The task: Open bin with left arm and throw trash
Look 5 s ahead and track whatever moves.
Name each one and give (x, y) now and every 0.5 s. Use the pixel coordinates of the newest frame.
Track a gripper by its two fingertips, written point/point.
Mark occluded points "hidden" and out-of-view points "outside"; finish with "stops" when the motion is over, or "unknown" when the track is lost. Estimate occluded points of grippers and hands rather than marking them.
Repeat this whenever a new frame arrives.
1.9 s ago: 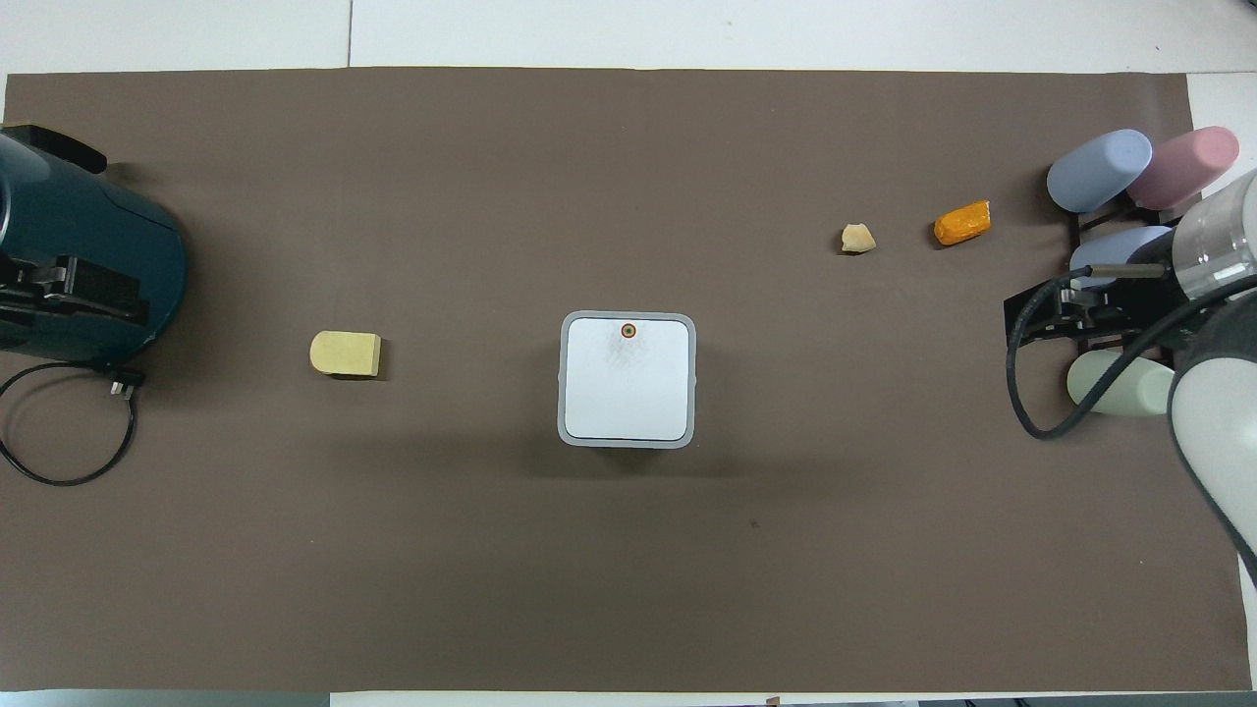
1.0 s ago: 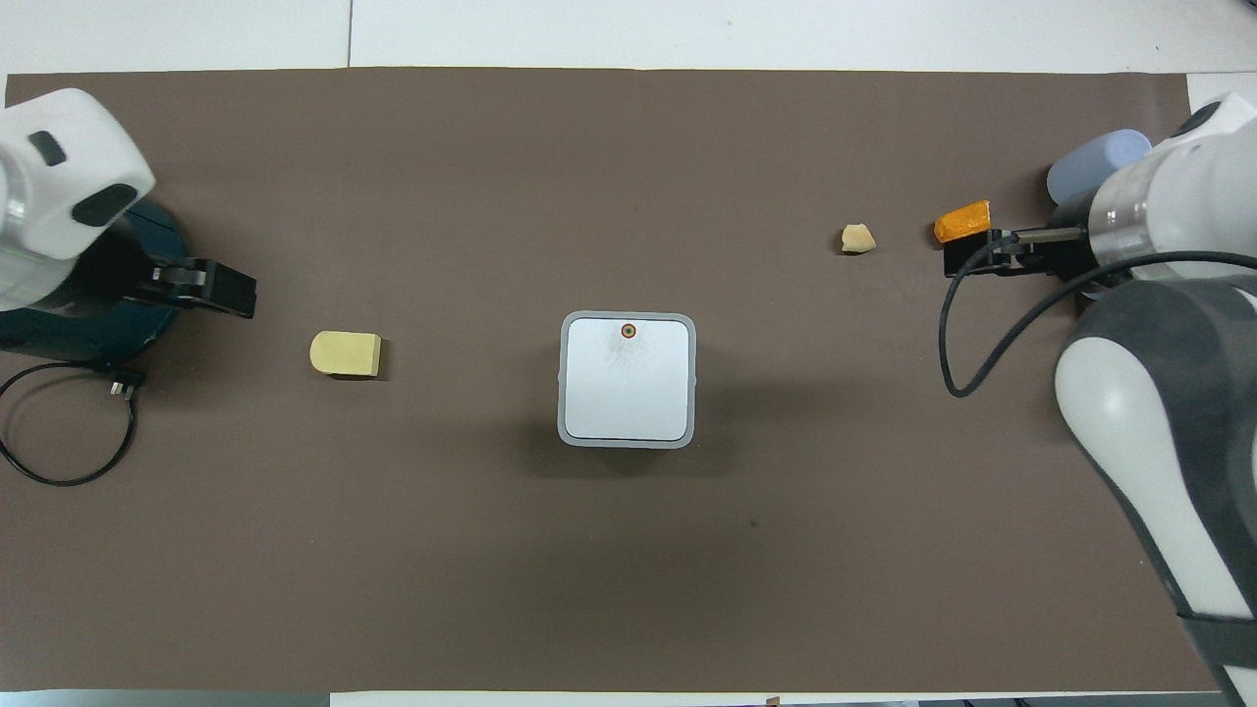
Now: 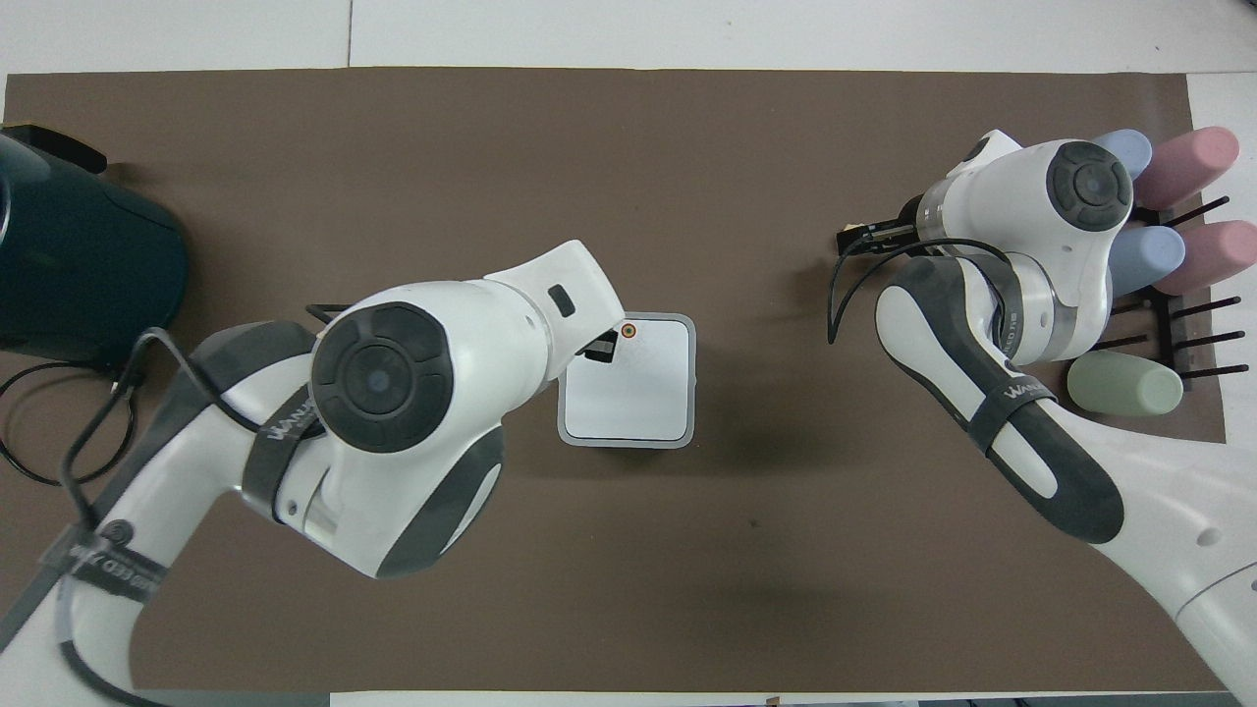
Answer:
small beige food chunk: (856, 238) hidden hidden hidden (772, 281) hidden hidden hidden hidden hidden hidden
robot's left gripper: (571, 318)/(570, 318) (630, 324)/(629, 324) (625, 334)/(625, 334) (514, 359)/(513, 359) (378, 327)/(328, 330) (263, 313)/(168, 315) (158, 304)/(50, 307) (221, 266)/(125, 267) (310, 293)/(232, 292) (357, 334)/(287, 332) (361, 347)/(321, 345)
robot's right gripper: (909, 237)/(848, 245) (873, 226)/(820, 235) (866, 235)/(833, 243) (866, 246)/(859, 247) (805, 271)/(799, 271) (633, 331)/(627, 329) (639, 371)/(599, 360) (659, 382)/(581, 359) (656, 382)/(577, 361) (654, 375)/(575, 358) (650, 368)/(581, 355)

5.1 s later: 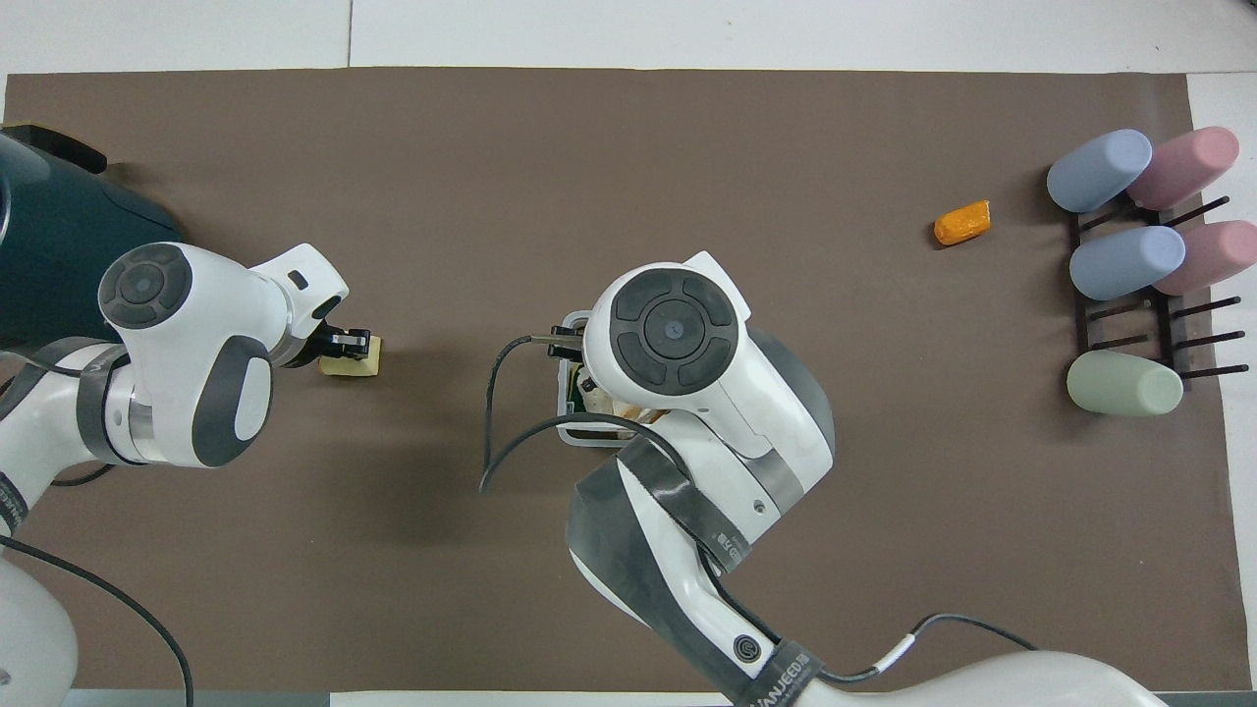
pale yellow food wedge: (346, 353) (328, 350) (411, 330) (586, 359) (634, 366) (628, 347) stops
orange carrot piece: (962, 222) hidden hidden (962, 222) (962, 222) (962, 222) (962, 222) (961, 223) (924, 230) hidden (650, 344)
robot's left gripper: (358, 347)/(325, 346) (330, 343)/(325, 343) (375, 312)/(370, 313) (581, 342)/(576, 343) (636, 353)/(608, 359) (622, 348)/(544, 364) (437, 332)/(351, 342) (237, 327)/(144, 326) (115, 319)/(10, 318) stops
robot's right gripper: (656, 363)/(585, 352) (803, 249)/(723, 268) (946, 192)/(892, 249) (973, 200)/(973, 270) (947, 181)/(957, 250) (933, 190)/(948, 255) (934, 190)/(950, 253) (938, 213)/(945, 244) (914, 227)/(913, 256) (792, 255)/(771, 280) (666, 310)/(632, 317)

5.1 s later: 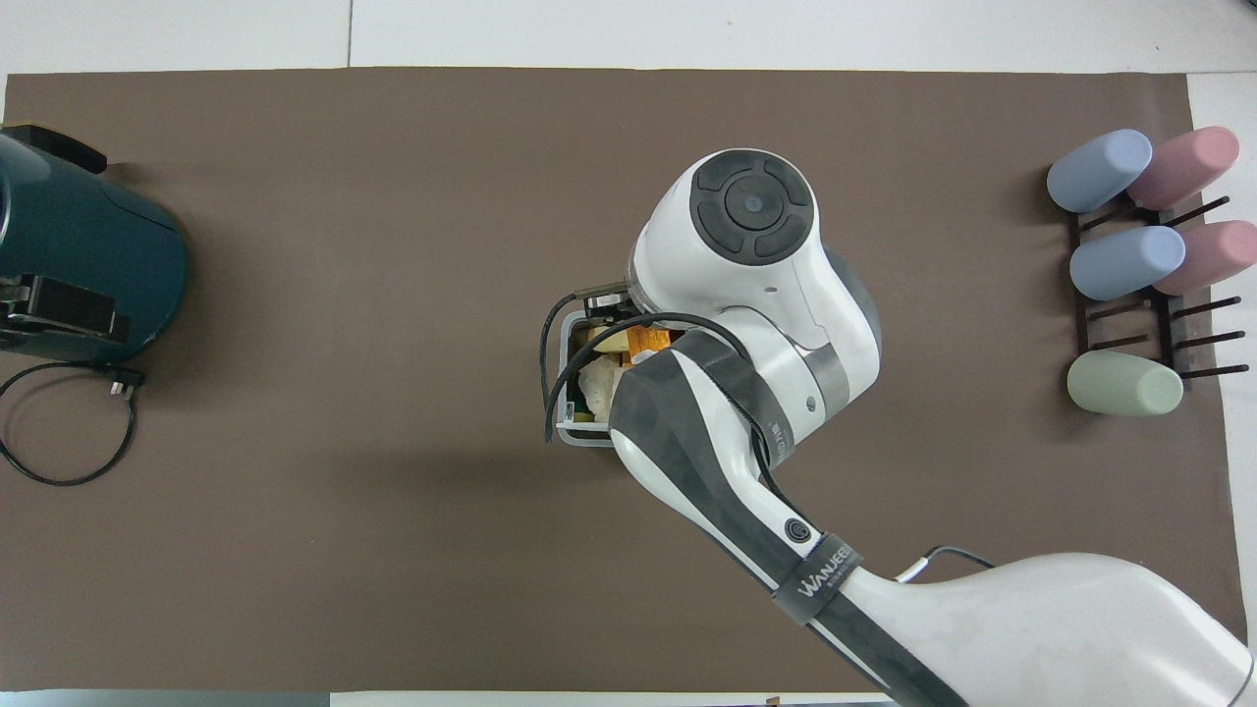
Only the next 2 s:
orange carrot piece: (650, 344) (622, 373) (599, 367) stops
robot's right gripper: (660, 311)/(626, 315) (657, 342)/(601, 339) (706, 331)/(624, 323) (909, 295)/(810, 280) (1246, 327)/(1130, 320)

